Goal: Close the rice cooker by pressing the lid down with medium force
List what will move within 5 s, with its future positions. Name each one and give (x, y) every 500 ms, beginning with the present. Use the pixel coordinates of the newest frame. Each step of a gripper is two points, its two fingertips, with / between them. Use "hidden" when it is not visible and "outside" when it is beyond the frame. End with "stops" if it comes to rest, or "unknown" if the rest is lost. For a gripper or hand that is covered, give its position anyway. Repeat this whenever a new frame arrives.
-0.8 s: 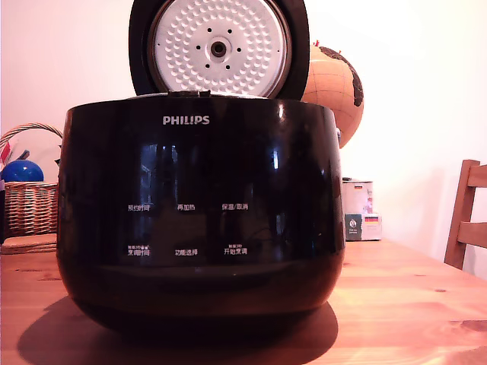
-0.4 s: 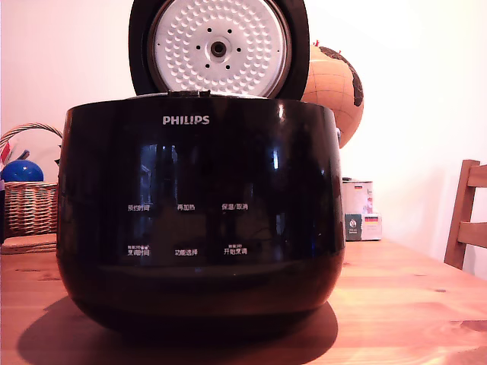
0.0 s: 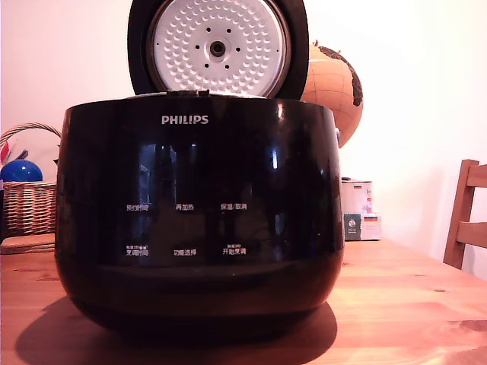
black rice cooker lid: (218, 44) (218, 44) (218, 44) (217, 40) (212, 43) (211, 45) (210, 48) (209, 51) (207, 52) (206, 54) (206, 59)
black robot gripper: outside outside outside (190, 14)/(183, 9) (200, 10)/(190, 7) (202, 8)/(192, 5) (202, 8)/(192, 5) (203, 10)/(192, 7) (206, 15)/(194, 14) (209, 21)/(196, 20) (210, 29)/(196, 29)

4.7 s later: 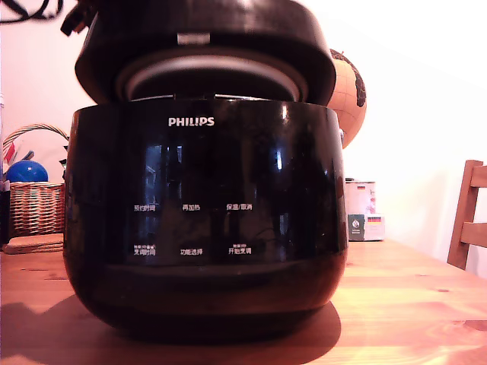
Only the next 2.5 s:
black rice cooker lid: (205, 55) (206, 62) (206, 70) stops
black robot gripper: (210, 23)/(196, 23) (209, 34)/(195, 34) (209, 44)/(194, 45) (215, 48)/(200, 49) (207, 43)/(192, 44) (141, 41)/(128, 45)

